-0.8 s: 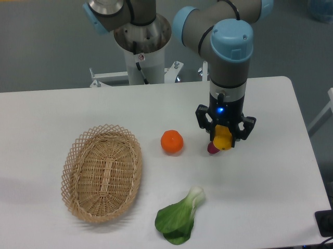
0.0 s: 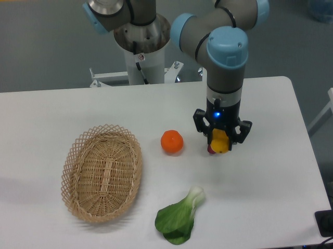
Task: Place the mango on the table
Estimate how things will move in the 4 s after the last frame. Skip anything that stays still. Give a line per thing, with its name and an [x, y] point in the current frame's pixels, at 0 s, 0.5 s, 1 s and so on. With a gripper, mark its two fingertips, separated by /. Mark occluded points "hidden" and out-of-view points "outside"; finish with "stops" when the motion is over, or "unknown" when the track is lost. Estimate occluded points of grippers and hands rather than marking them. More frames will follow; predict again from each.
yellow mango: [221, 135] [226, 162] [230, 182] [231, 188] stops
gripper: [227, 147]/[213, 142] [228, 172]/[214, 169] [242, 200]/[228, 195] [235, 203]/[223, 198] [232, 203]/[221, 197] [238, 206]/[216, 193] [243, 206]/[216, 191] [237, 178]/[210, 160] [242, 126]/[217, 106]

